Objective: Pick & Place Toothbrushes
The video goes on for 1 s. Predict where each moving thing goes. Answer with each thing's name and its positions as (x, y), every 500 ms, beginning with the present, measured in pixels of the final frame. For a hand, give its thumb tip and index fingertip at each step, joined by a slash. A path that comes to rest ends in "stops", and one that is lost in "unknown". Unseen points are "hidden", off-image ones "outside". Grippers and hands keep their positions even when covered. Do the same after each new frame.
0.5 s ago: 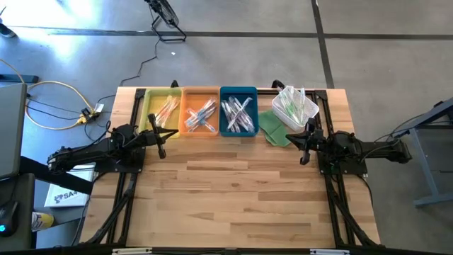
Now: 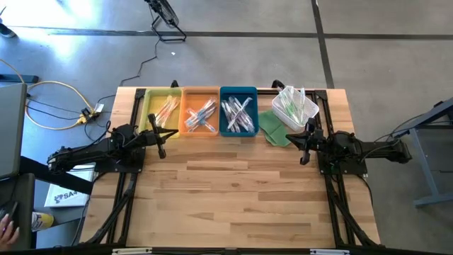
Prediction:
human hand: (0, 225)/(7, 215) (0, 217)/(9, 205) (1, 211)/(10, 204)

